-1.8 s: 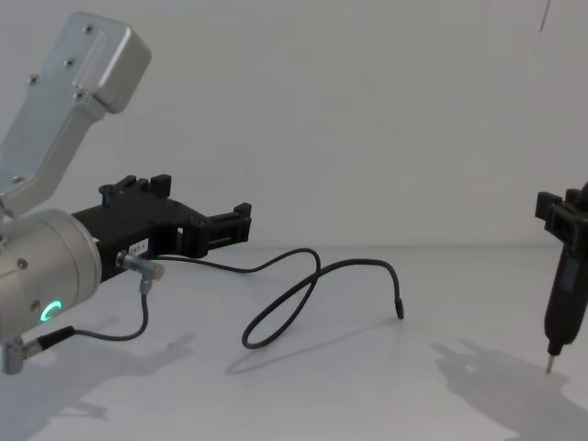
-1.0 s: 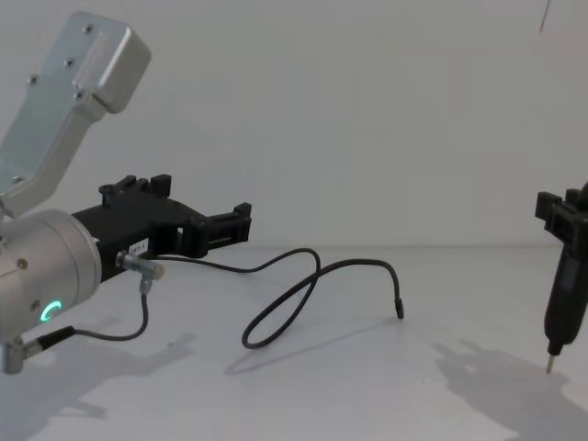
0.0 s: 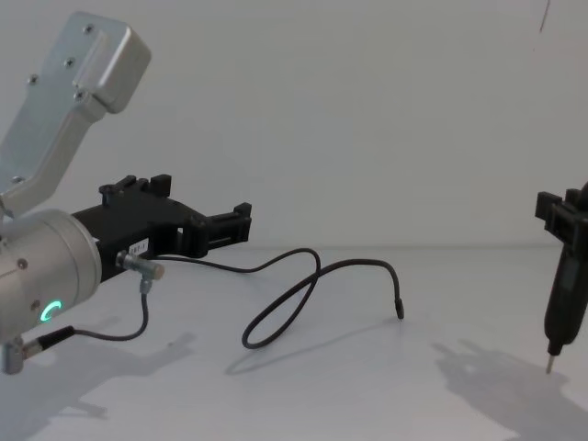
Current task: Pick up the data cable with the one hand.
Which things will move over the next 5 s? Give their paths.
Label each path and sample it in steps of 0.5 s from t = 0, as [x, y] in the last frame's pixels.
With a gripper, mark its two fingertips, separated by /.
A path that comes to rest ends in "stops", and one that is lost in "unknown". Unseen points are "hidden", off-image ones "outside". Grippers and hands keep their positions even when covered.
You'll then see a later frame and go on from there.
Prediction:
black data cable: [283, 296] [283, 296] [283, 296] [283, 296] [283, 296] [283, 296] [283, 296] [283, 296] [283, 295] [278, 289] [275, 281]
left gripper: [243, 214]/[162, 185] [245, 202]/[164, 171] [247, 192]/[167, 158] [259, 201]/[182, 156] [278, 226]/[205, 174] [292, 249]/[219, 196] [298, 268]/[227, 219] [317, 280]/[255, 235] [331, 287]/[281, 250] [315, 274]/[298, 259] [308, 261]/[298, 253]

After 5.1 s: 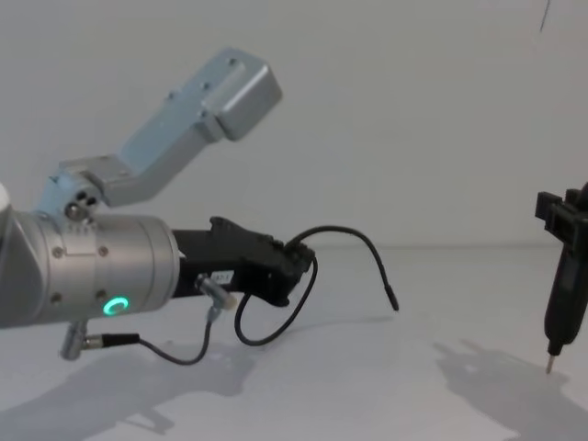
black data cable: [275, 279] [244, 268] [214, 257] [230, 260] [250, 265] [257, 268] stops
black voltage tester pen: [571, 278] [570, 276] [568, 273] [558, 258] [545, 247] [526, 237] [501, 222] [484, 215] [482, 214] [477, 215] [476, 200]
left gripper: [307, 258]/[298, 251] [260, 236]/[252, 230] [212, 214]/[207, 209] [239, 219]/[233, 214] [270, 227]/[264, 222] [282, 230]/[276, 225] [286, 231]/[280, 226] stops
right gripper: [544, 205]/[573, 200] [542, 203]/[571, 199] [540, 201]/[569, 197] [534, 186]/[563, 184] [523, 177]/[551, 177] [505, 170]/[532, 170] [483, 159]/[509, 159] [467, 151]/[493, 153] [463, 150]/[489, 151] [456, 151]/[481, 151] [458, 135]/[483, 136]

